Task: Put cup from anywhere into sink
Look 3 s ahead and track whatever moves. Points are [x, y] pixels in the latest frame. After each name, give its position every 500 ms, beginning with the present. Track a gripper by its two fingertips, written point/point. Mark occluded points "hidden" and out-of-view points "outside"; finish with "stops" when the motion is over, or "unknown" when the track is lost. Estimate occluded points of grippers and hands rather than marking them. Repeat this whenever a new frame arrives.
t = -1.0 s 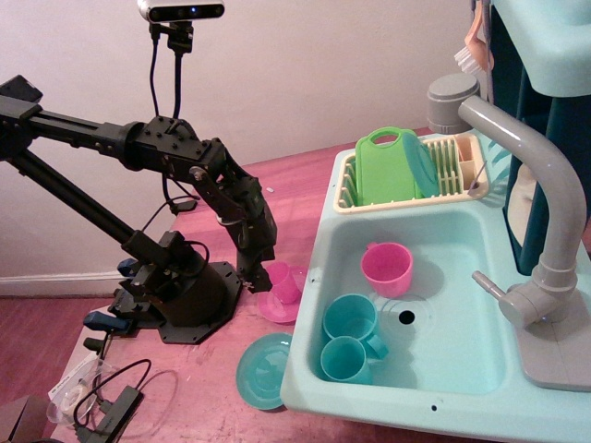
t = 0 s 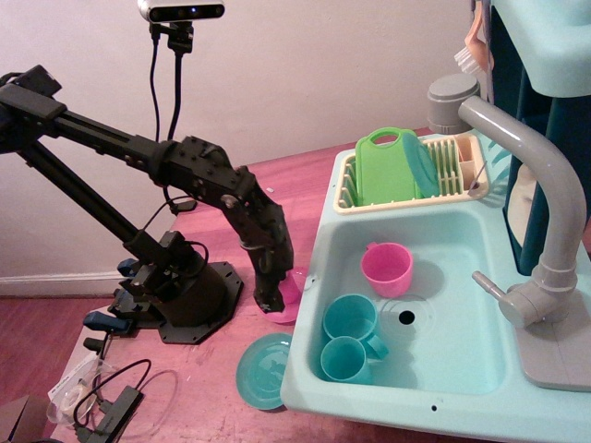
pink plastic cup: [284, 284] [286, 286] [286, 289] [291, 271] [313, 214] [425, 245] [436, 278]
black robot gripper: [265, 312]/[274, 289] [270, 316]/[278, 290] [275, 315]/[281, 293] [276, 295]/[285, 273] [287, 231]/[299, 212] [412, 270]/[415, 248] [428, 292]/[432, 269]

